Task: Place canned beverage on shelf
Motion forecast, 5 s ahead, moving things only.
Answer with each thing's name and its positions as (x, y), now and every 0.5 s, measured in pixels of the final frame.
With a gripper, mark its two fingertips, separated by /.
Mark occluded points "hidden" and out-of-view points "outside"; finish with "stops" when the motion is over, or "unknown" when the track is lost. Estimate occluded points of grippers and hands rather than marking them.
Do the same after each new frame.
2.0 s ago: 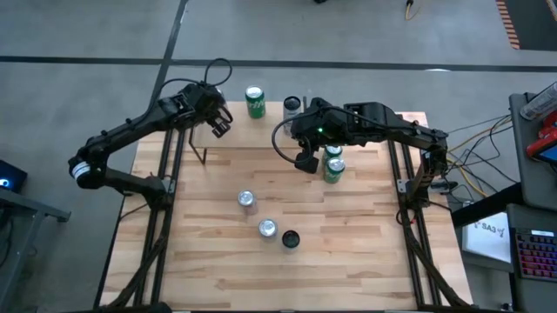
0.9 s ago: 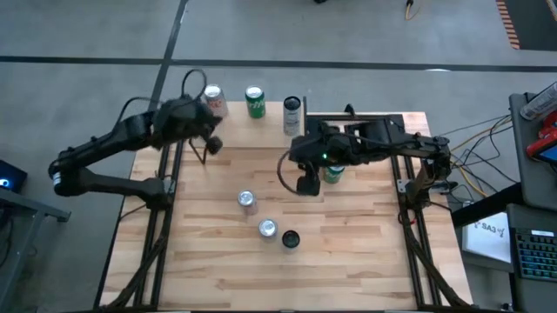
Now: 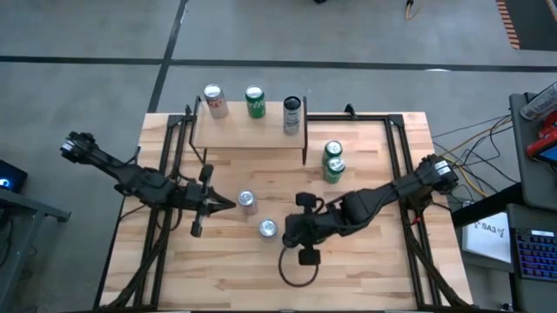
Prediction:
tall silver can with black top: (291, 242) (291, 242) (291, 242) hidden hidden hidden (292, 214) (290, 213) (289, 212) (286, 212) (282, 211)
robot's left gripper: (235, 205)/(235, 205) (240, 208)/(240, 208) (240, 208)/(240, 208) (240, 208)/(240, 208) (240, 208)/(240, 208) (248, 206)/(248, 209) (262, 207)/(261, 224) (276, 203)/(275, 221) (284, 205)/(282, 223) (286, 204)/(284, 223) (287, 205)/(284, 227)
robot's right gripper: (288, 234)/(288, 233) (297, 251)/(297, 246) (295, 255)/(295, 230) (292, 254)/(293, 229) (290, 255)/(290, 231) (288, 245)/(288, 230) (291, 222)/(292, 206) (291, 219)/(290, 202) (291, 219)/(289, 203) (288, 220)/(286, 203) (284, 218)/(282, 202)

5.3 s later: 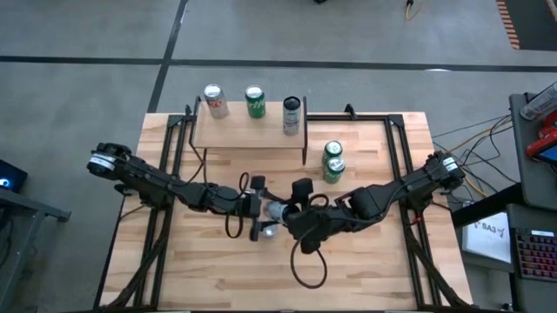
tall silver can with black top: (280, 210) (278, 204) (252, 195) (252, 189) (252, 184) (260, 183) (280, 190) (300, 197) (297, 197) (296, 196) (299, 187)
robot's left gripper: (286, 204)/(285, 222) (286, 198)/(286, 215) (265, 188)/(265, 205) (258, 172)/(262, 188) (258, 168)/(263, 184) (256, 163)/(264, 188) (254, 169)/(255, 171) (254, 169)/(257, 175) stops
robot's right gripper: (282, 219)/(280, 201) (284, 212)/(283, 191) (283, 210)/(286, 189) (265, 196)/(271, 175) (249, 189)/(256, 165) (247, 178)/(251, 166) (285, 175)/(285, 175) (308, 200)/(309, 193) (313, 211)/(314, 194) (312, 206)/(312, 190) (310, 205)/(311, 193)

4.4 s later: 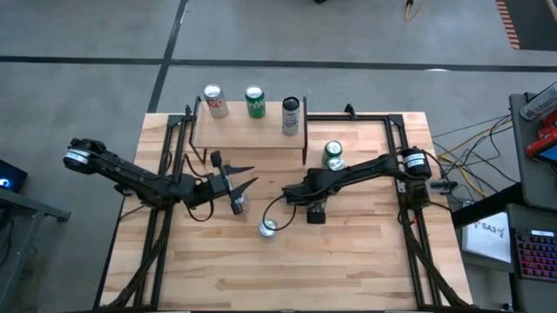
tall silver can with black top: (295, 197) (298, 189) (301, 180) (302, 178) (303, 181) (299, 182) (294, 182) (290, 184) (288, 185) (286, 182) (276, 177)
robot's left gripper: (254, 167)/(258, 176) (254, 168)/(258, 176) (260, 173)/(264, 188) (264, 178)/(264, 195) (265, 170)/(266, 193) (273, 169)/(276, 194) (286, 179)/(281, 202) (290, 176)/(283, 197) (288, 180)/(283, 194) (287, 177)/(284, 192) (269, 167)/(270, 184)
robot's right gripper: (313, 207)/(313, 191) (311, 206)/(311, 193) (312, 198)/(315, 186) (312, 201)/(316, 188) (313, 202)/(316, 189) (310, 202)/(312, 189) (303, 199)/(305, 185) (299, 204)/(302, 191) (298, 207)/(302, 194) (302, 207)/(307, 187) (294, 186)/(297, 162)

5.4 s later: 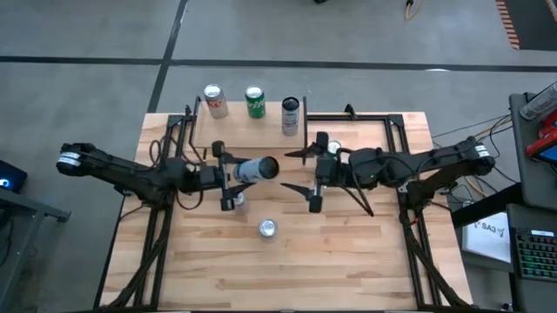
tall silver can with black top: (257, 170) (249, 157) (252, 154) (258, 156) (261, 158) (263, 156) (270, 146) (276, 141) (280, 141) (286, 139) (289, 136)
robot's left gripper: (252, 160)/(255, 178) (246, 148)/(253, 165) (249, 148)/(258, 164) (258, 151)/(266, 167) (259, 153)/(268, 173) (256, 151)/(267, 169) (244, 146)/(256, 164) (221, 139)/(231, 157) (208, 138)/(217, 156) (204, 136)/(213, 155) (202, 136)/(212, 154)
robot's right gripper: (280, 183)/(284, 157) (262, 181)/(269, 157) (250, 164)/(263, 144) (247, 160)/(260, 140) (248, 159)/(257, 145) (251, 151)/(262, 137) (258, 148)/(268, 133) (262, 142)/(271, 129) (266, 141)/(274, 130) (275, 139)/(283, 128) (280, 133)/(289, 123)

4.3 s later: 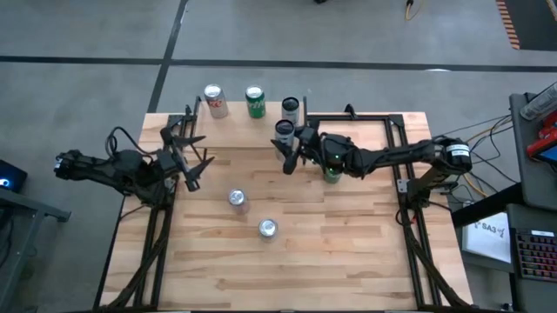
tall silver can with black top: (285, 140) (288, 137) (291, 135) (293, 133) (292, 133) (291, 132) (292, 131) (292, 128) stops
robot's right gripper: (272, 139)/(279, 127) (279, 134)/(288, 125) (280, 131)/(289, 122) (282, 128)/(291, 119) (281, 128)/(290, 120) (280, 126)/(290, 118) (281, 124)/(291, 116) (281, 121)/(291, 113) stops

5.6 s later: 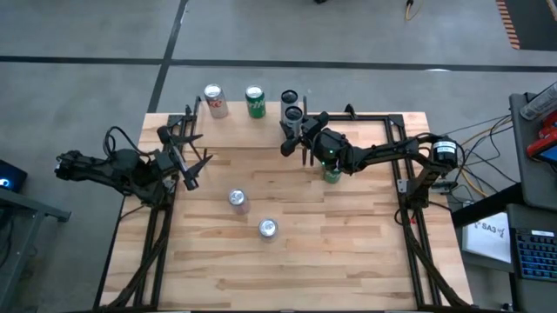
robot's left gripper: (203, 136)/(212, 154) (203, 136)/(212, 154) (203, 136)/(212, 154) (203, 136)/(212, 154) (202, 135)/(212, 154) (202, 135)/(212, 154) (204, 136)/(213, 154) (204, 136)/(213, 154) (204, 136)/(213, 154) (204, 136)/(213, 154) (213, 145)/(220, 165)
robot's right gripper: (281, 120)/(292, 112) (280, 122)/(292, 113) (280, 123)/(293, 112) (280, 122)/(294, 111) (286, 116)/(300, 105) (297, 120)/(309, 109) (309, 114)/(309, 114) (305, 116)/(305, 116) (301, 117)/(301, 117) (305, 113)/(305, 113) (296, 141)/(296, 141)

